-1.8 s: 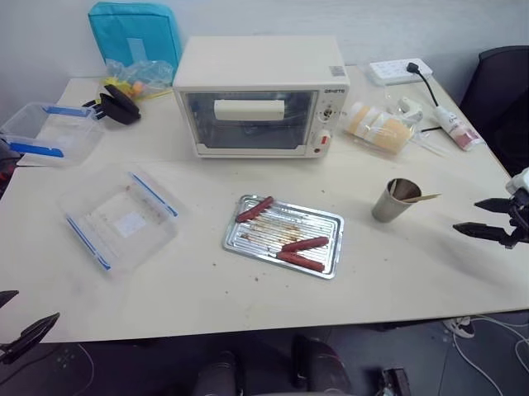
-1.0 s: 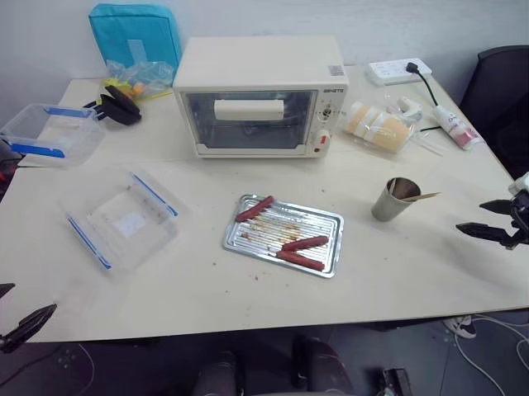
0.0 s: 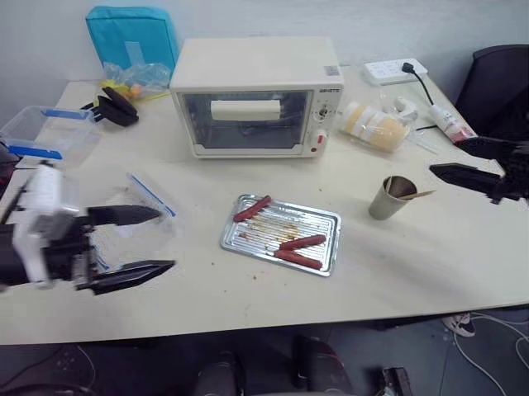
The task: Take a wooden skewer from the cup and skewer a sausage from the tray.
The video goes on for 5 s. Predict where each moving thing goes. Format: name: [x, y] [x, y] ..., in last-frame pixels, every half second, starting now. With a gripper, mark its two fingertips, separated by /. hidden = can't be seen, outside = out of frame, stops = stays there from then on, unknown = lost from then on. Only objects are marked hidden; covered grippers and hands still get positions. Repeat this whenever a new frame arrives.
wooden skewer: [389, 196] [389, 196] [389, 196] [377, 183] [345, 153] [313, 123] [279, 123] [266, 118] [274, 122] [273, 131] [273, 134]
left gripper: [163, 214]/[176, 262] [181, 203]/[196, 250] [199, 192]/[216, 238] [211, 177]/[230, 221] [222, 155]/[245, 197] [234, 134]/[261, 173] [245, 127]/[278, 165] [248, 118]/[283, 155] [247, 120]/[274, 154] [256, 129]/[270, 149] [262, 136]/[268, 146]
right gripper: [454, 144]/[429, 167] [426, 157]/[411, 173] [398, 170]/[392, 178] [379, 159]/[378, 163] [361, 118]/[359, 123] [342, 78]/[341, 82] [313, 85]/[311, 90] [302, 87]/[301, 91] [310, 91]/[308, 96] [308, 99]/[307, 103] [307, 102]/[305, 107]

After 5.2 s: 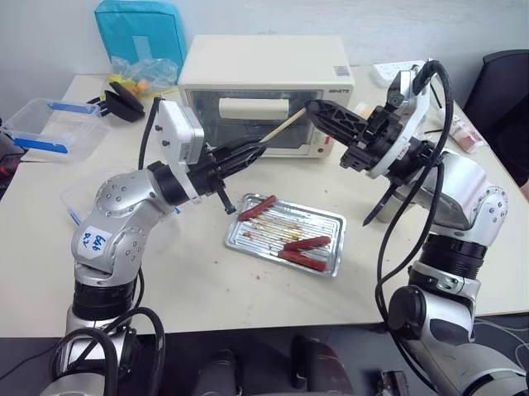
wooden skewer: [274, 133] [213, 160] [211, 203] [179, 178] [174, 188] [167, 188] [165, 184] [166, 179] [174, 187] [197, 228] [211, 221]
red sausage: [254, 210] [254, 210] [254, 210] [254, 210] [254, 210] [249, 210] [246, 210] [248, 212] [257, 210] [291, 200] [286, 208]
left gripper: [263, 139]/[268, 145] [205, 163]/[208, 169] [206, 202]/[208, 209] [172, 181]/[176, 186] [167, 191]/[171, 196] [160, 192]/[164, 197] [159, 187]/[164, 192] [160, 181]/[164, 187] [168, 189]/[172, 195] [194, 226]/[197, 232] [205, 219]/[206, 227]
right gripper: [307, 101]/[305, 106] [324, 132]/[319, 136] [336, 192]/[326, 224] [308, 173]/[303, 212] [264, 175]/[270, 212] [248, 193]/[256, 220] [248, 198]/[254, 216] [250, 205]/[254, 216] [260, 204]/[262, 214] [295, 196]/[298, 203] [292, 202]/[295, 210]

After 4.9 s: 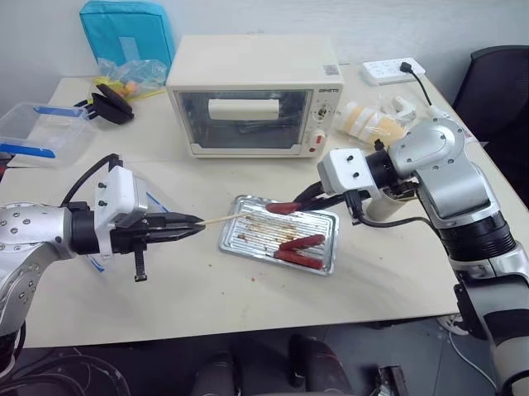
wooden skewer: [210, 221] [213, 221] [218, 218] [219, 216] [216, 214] [212, 214] [211, 211] [217, 208] [213, 208] [209, 209] [220, 208]
red sausage: [287, 207] [283, 210] [281, 210] [280, 209] [280, 208] [280, 208] [278, 208] [268, 207] [269, 204] [270, 201] [264, 202]
left gripper: [204, 219]/[206, 227] [207, 219]/[209, 226] [212, 216]/[213, 223] [212, 214]/[213, 221] [208, 213]/[210, 219] [204, 212]/[206, 218] [204, 209]/[205, 216] [211, 206]/[212, 213] [207, 206]/[208, 213] [203, 207]/[204, 214] [212, 205]/[213, 213]
right gripper: [293, 202]/[296, 210] [290, 204]/[293, 212] [287, 204]/[290, 213] [285, 204]/[289, 213] [286, 203]/[289, 212] [286, 203]/[289, 211] [284, 202]/[287, 211] [275, 199]/[279, 208] [276, 197]/[279, 206] [277, 196]/[280, 205] [270, 196]/[274, 206]

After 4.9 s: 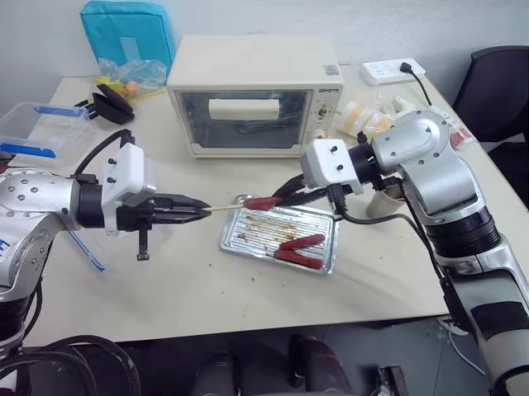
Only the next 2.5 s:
wooden skewer: [218, 208] [225, 207] [196, 202] [136, 205] [109, 218] [116, 222]
red sausage: [265, 202] [258, 203] [229, 186] [152, 179] [108, 199] [106, 214]
left gripper: [211, 205]/[212, 213] [217, 205]/[219, 211] [189, 202]/[192, 208] [133, 207]/[137, 210] [105, 216]/[112, 217] [112, 217]/[121, 219]
right gripper: [271, 196]/[275, 206] [265, 196]/[269, 206] [274, 174]/[278, 196] [276, 159]/[278, 185] [273, 152]/[274, 180] [272, 148]/[272, 177]

